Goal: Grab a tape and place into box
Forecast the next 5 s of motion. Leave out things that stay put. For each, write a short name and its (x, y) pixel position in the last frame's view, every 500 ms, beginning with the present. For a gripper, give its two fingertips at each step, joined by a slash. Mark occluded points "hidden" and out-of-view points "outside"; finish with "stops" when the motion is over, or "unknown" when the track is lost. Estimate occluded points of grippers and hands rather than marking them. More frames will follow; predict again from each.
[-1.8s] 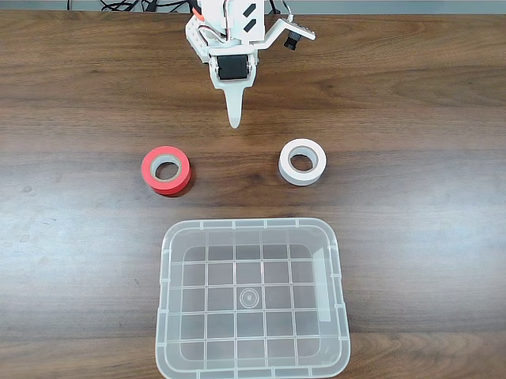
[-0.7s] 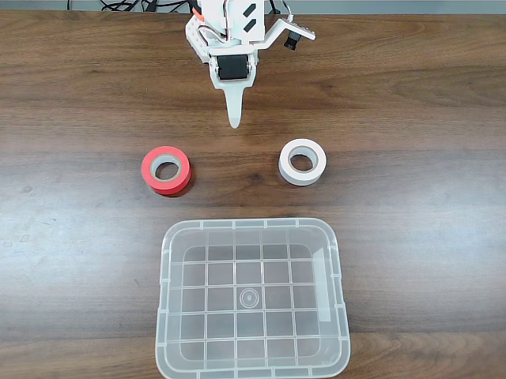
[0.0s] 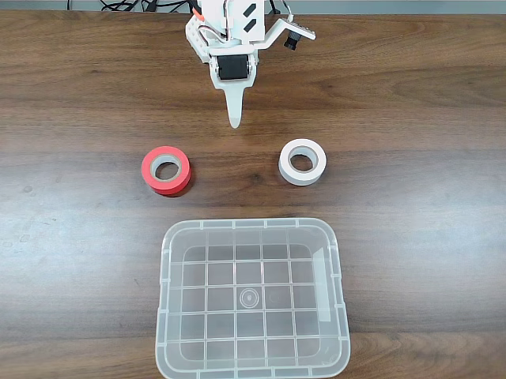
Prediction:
white tape roll: (302, 162) (302, 162) (302, 162) (302, 162) (302, 162) (302, 162) (302, 162) (301, 157) (297, 152) (293, 145) (263, 165)
gripper: (234, 128)/(235, 128) (269, 132)/(269, 132) (289, 124)/(289, 124) (291, 117)/(291, 117) (290, 136)/(290, 136) (285, 142)/(293, 153) (289, 132)/(302, 148) (286, 136)/(297, 150) (287, 137)/(290, 141) (279, 128)/(282, 133) (251, 151)/(254, 155)

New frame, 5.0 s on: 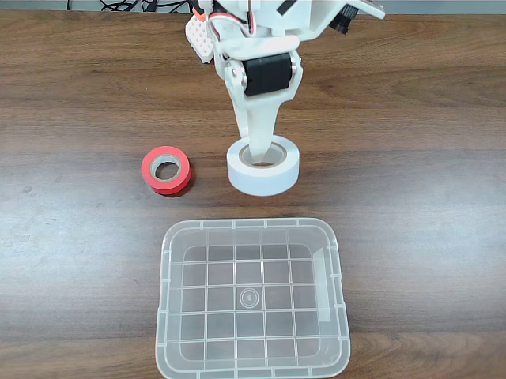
white tape roll: (263, 165) (267, 265) (261, 289) (254, 298) stops
gripper: (251, 151)/(254, 155) (257, 241)/(260, 246) (257, 268)/(259, 273) (245, 271)/(252, 288) (244, 238)/(245, 241) (272, 154)/(272, 154) (248, 77)/(249, 78) (240, 118)/(240, 118) (229, 130)/(229, 130) stops

